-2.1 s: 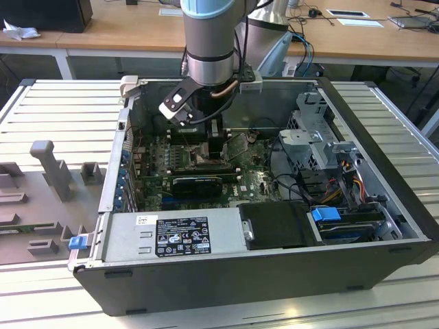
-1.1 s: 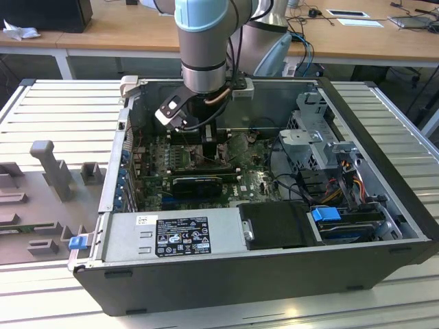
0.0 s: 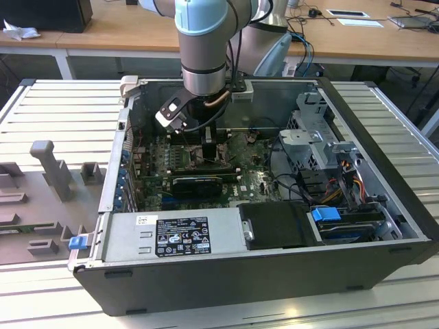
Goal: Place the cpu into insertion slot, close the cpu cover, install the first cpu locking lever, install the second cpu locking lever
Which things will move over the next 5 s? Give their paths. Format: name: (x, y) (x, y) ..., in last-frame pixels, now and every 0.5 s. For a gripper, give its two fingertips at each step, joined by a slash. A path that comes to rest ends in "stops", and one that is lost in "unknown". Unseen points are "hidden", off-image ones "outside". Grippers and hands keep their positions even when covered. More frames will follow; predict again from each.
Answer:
gripper: (209, 163)/(208, 150) (210, 163)/(208, 147) (210, 158)/(209, 149) (209, 152)/(209, 152) (211, 151)/(211, 151) (213, 151)/(213, 151) (214, 150)/(214, 149) (216, 146)/(216, 146) (219, 143)/(219, 142) (220, 137)/(220, 136) (230, 136)/(230, 136)

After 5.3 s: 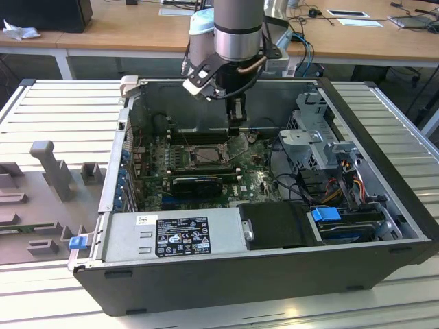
gripper: (234, 136)/(234, 136) (245, 136)/(245, 136) (251, 138)/(251, 138) (255, 140)/(255, 140) (254, 142)/(254, 142) (253, 142)/(253, 142) (253, 142)/(253, 142) (252, 142)/(252, 142) (252, 142)/(252, 142) (250, 142)/(250, 142) (246, 142)/(246, 142)

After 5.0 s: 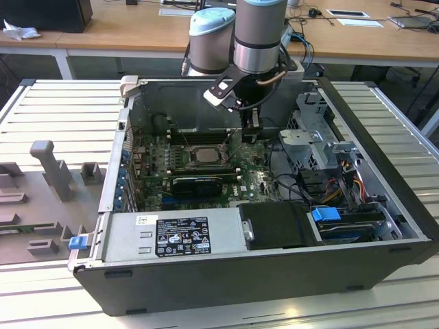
gripper: (246, 142)/(246, 142) (244, 142)/(244, 142) (243, 142)/(243, 142) (241, 142)/(241, 142) (239, 142)/(239, 142) (238, 142)/(238, 142) (237, 142)/(237, 142) stops

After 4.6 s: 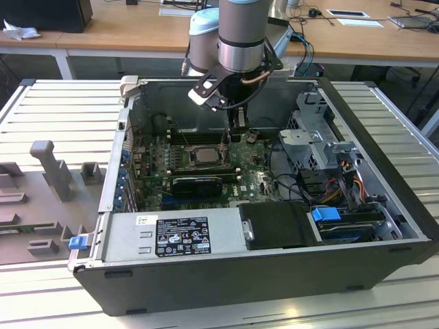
metal CPU cover frame: (224, 142) (223, 142) (222, 142) (220, 144) (211, 152) (207, 155) stops
gripper: (235, 142)/(235, 142) (234, 142)/(234, 142) (233, 142)/(233, 142) (231, 142)/(231, 142) (230, 142)/(230, 142) (229, 142)/(229, 142) (227, 142)/(227, 142) stops

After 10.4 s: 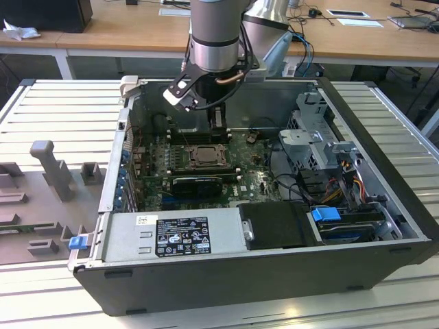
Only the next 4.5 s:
gripper: (216, 142)/(216, 142) (212, 143)/(212, 142) (209, 143)/(209, 143) (208, 143)/(208, 143) (208, 143)/(208, 143) (207, 143)/(207, 143) (205, 144)/(205, 143) (202, 144)/(202, 144) stops

